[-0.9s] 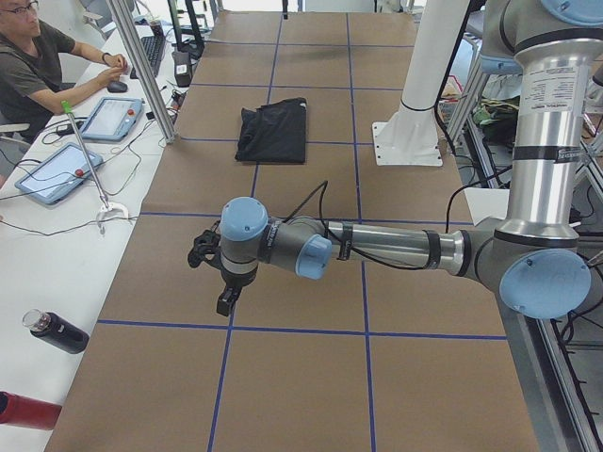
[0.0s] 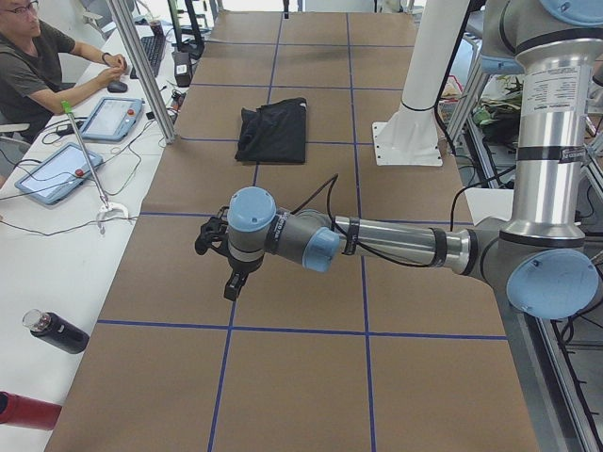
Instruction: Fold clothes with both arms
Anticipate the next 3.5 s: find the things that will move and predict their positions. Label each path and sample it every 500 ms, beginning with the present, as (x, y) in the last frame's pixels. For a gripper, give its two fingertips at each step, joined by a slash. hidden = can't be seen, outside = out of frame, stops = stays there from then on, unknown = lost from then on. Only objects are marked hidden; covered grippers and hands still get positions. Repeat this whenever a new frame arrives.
robot's left gripper: (235, 294)/(251, 264) (235, 290)/(251, 261) (235, 289)/(251, 260) (233, 287)/(249, 258) (233, 285)/(250, 256) (232, 282)/(249, 253) (231, 279)/(249, 250) (231, 277)/(249, 249)

